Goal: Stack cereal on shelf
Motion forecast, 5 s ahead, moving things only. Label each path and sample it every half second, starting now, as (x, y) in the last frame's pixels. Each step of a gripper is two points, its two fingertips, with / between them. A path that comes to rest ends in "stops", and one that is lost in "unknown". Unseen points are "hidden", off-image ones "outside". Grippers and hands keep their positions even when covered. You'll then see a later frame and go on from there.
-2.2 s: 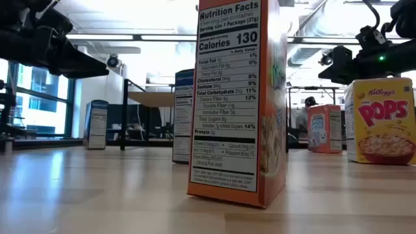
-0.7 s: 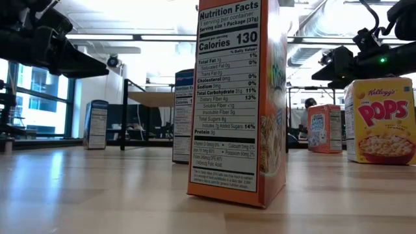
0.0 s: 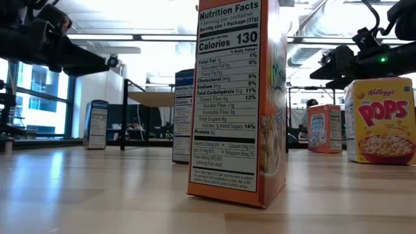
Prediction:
robot's left gripper: (111, 67)/(106, 61) (112, 40)/(109, 34) (111, 31)/(108, 24) (113, 53)/(110, 48) (112, 59)/(109, 53) stops
robot's right gripper: (309, 77)/(325, 85) (310, 63)/(324, 78) (316, 24)/(323, 45) (316, 26)/(328, 43) (321, 2)/(332, 21) (314, 29)/(335, 36) (314, 66)/(337, 66) (314, 91)/(337, 88) (316, 105)/(339, 100) (318, 120)/(336, 112) (319, 120)/(334, 114)

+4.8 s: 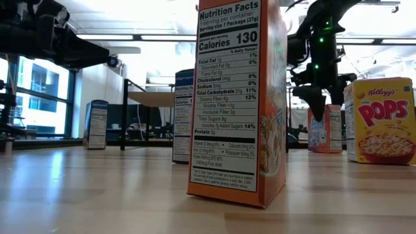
orange Mini-Wheats cereal box: (324, 129) (324, 129) (325, 127) (318, 115) (302, 90) hidden hidden hidden hidden hidden hidden
robot's right gripper: (319, 120)/(334, 113) (320, 119)/(333, 114) (322, 119)/(331, 115) (316, 108)/(324, 105) (304, 83)/(312, 81) (287, 47)/(294, 46) (266, 30)/(271, 30) (257, 35)/(258, 34) (258, 59)/(257, 57) (260, 66)/(258, 65) (262, 70)/(259, 70)

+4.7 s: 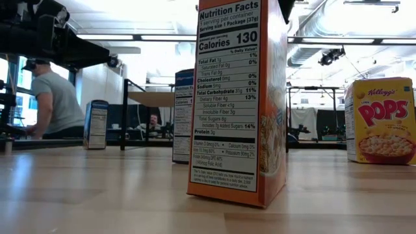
robot's right gripper: (261, 68)/(259, 68) (261, 72)/(259, 71) (262, 73)/(259, 72) (261, 73)/(257, 71) (262, 73)/(259, 71) (263, 69)/(260, 67) (265, 70)/(262, 67) (268, 54)/(267, 52) (275, 35)/(276, 37) (284, 40)/(286, 43) (289, 43)/(292, 49)

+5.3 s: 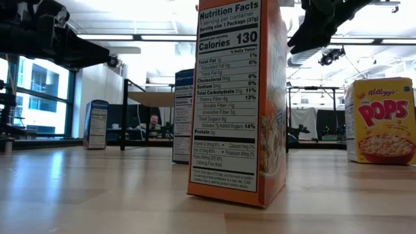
robot's left gripper: (112, 59)/(110, 53) (112, 59)/(111, 52) (111, 48)/(113, 40) (112, 33)/(108, 20) (110, 21)/(111, 8) (124, 10)/outside (147, 14)/outside (171, 40)/(174, 30) (183, 63)/(187, 57) (186, 82)/(189, 78) (190, 92)/(194, 88)

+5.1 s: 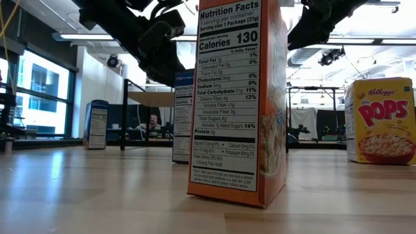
yellow Corn Pops cereal box: hidden hidden hidden hidden hidden hidden hidden (205, 75) (204, 45) (205, 40) (207, 47)
robot's left gripper: (191, 91)/(194, 87) (192, 90)/(195, 85) (193, 90)/(196, 84) (192, 92)/(195, 86) (190, 104)/(193, 99) (193, 101)/(196, 98) (194, 100)/(195, 98) (195, 69)/(197, 65) (187, 30)/(189, 26) (186, 25)/(189, 23) (199, 43)/(201, 42)

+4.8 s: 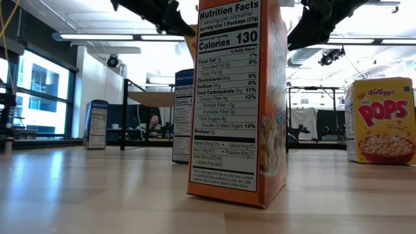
yellow Corn Pops cereal box: (207, 47) hidden hidden hidden (208, 78) stops
robot's left gripper: (193, 37)/(195, 36) (203, 52)/(205, 52) (199, 62)/(200, 62) (197, 63)/(198, 62) (198, 65)/(199, 64) (198, 68)/(199, 66) (197, 68)/(199, 66) (197, 68)/(199, 66) (194, 65)/(197, 63) (178, 55)/(182, 54) (144, 57)/(149, 55)

